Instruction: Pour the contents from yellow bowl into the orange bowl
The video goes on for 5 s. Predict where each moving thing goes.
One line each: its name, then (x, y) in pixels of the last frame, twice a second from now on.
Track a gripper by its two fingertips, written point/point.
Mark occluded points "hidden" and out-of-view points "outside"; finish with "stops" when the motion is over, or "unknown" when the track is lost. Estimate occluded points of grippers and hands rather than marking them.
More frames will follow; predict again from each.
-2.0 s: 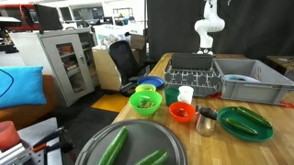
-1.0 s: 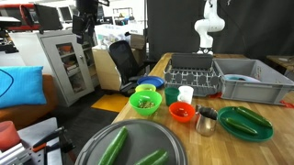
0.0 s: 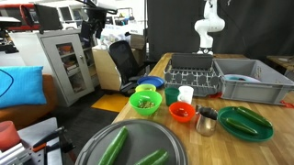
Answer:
yellow bowl: (146, 90) (146, 90) (146, 90) (146, 90) (146, 90) (146, 90) (146, 90) (146, 90) (145, 90) (146, 89) (145, 84)
pile of tan nuts: (147, 91) (147, 91) (147, 91) (147, 91) (147, 91) (147, 91) (147, 91) (146, 91) (146, 91) (146, 89) (146, 84)
gripper: (88, 46)/(97, 39) (110, 67)/(122, 60) (112, 71)/(125, 65) (116, 71)/(129, 65) (116, 80)/(130, 75) (120, 86)/(135, 84) (125, 89)/(140, 88) (127, 92)/(139, 91) (131, 93)/(135, 92) (135, 90)/(136, 90) (135, 82)/(136, 82)

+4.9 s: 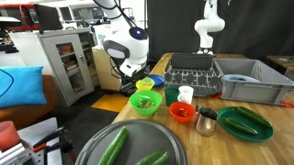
yellow bowl: (145, 84) (146, 81) (144, 73) (144, 70) (143, 71) (142, 73) (142, 73) (143, 73) (151, 74) (161, 75) hidden
pile of tan nuts: (146, 84) (146, 81) (145, 73) (144, 70) (143, 72) (142, 73) (141, 73) (142, 73) hidden hidden hidden
gripper: (135, 83)/(136, 83) (136, 80)/(137, 80) (134, 73)/(135, 73) (133, 69)/(134, 69) (129, 70)/(129, 70) (127, 73)/(128, 73) (127, 73)/(127, 73) (127, 73)/(127, 73) (136, 68)/(137, 68) (147, 70)/(147, 69) (151, 76)/(152, 76)

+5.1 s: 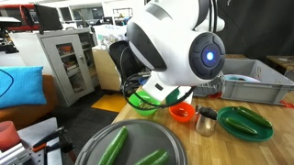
gripper: (153, 77)/(153, 77) (162, 76)/(162, 76) (165, 84)/(165, 84) (166, 81)/(167, 81) (166, 81)/(167, 81) (162, 82)/(163, 82) (163, 81)/(164, 81) (166, 79)/(167, 80) stops

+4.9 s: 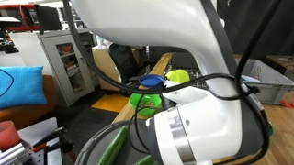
yellow bowl: (177, 80) (180, 82) (181, 84) (182, 86) (183, 88) (182, 89) hidden hidden hidden hidden hidden
round grey tray: (132, 151) (132, 151) (132, 151) (132, 151) (132, 151) (132, 151) (132, 151) (132, 151) (130, 151) (126, 149) (125, 149)
green cucumber: (113, 148) (113, 148) (113, 148) (113, 148) (113, 148) (113, 148) (113, 148) (113, 148) (111, 147) (108, 147) (107, 146)
green cucumber: (151, 160) (151, 160) (151, 161) (151, 161) (152, 161) (152, 161) (152, 161) (152, 161) (149, 161) (145, 160) (146, 160)
gripper: (165, 79)/(166, 79) (167, 80)/(168, 80) (169, 80)/(170, 80) (170, 80)/(171, 81) (173, 81)/(173, 81) (172, 79)/(173, 79) (171, 79)/(172, 79) (172, 79)/(173, 79) (173, 77)/(174, 77) (171, 75)/(172, 75) (172, 80)/(173, 80)

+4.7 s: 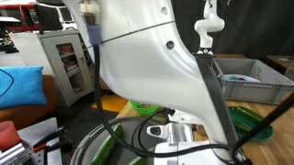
yellow bowl: hidden (182, 90) hidden hidden (162, 81) (154, 79) (150, 78) (147, 77) stops
green cucumber: (143, 160) (149, 160) (152, 160) (154, 161) (159, 163) stops
gripper: (171, 76)/(172, 76) (173, 84)/(173, 84) (164, 78)/(165, 79) (157, 80)/(157, 80) (148, 81)/(149, 81) (142, 80)/(143, 80) (139, 85)/(140, 84) (141, 82)/(141, 81) (135, 82)/(136, 81) (136, 83)/(137, 82) (138, 83)/(139, 82)

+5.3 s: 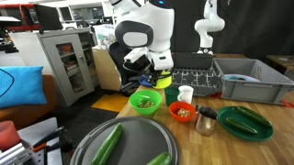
yellow bowl: (162, 80) (158, 79) (152, 80) (151, 80) (151, 80) (150, 82) (148, 82) (147, 79) (147, 79) (144, 79) (140, 79)
gripper: (154, 86)/(154, 85) (149, 84)/(150, 84) (144, 85)/(144, 85) (144, 85)/(144, 85) (143, 85)/(144, 85) (145, 89)/(145, 88) (143, 85)/(143, 85) (143, 85)/(143, 84) (143, 85)/(143, 84) (141, 84)/(141, 84) (139, 84)/(139, 84)

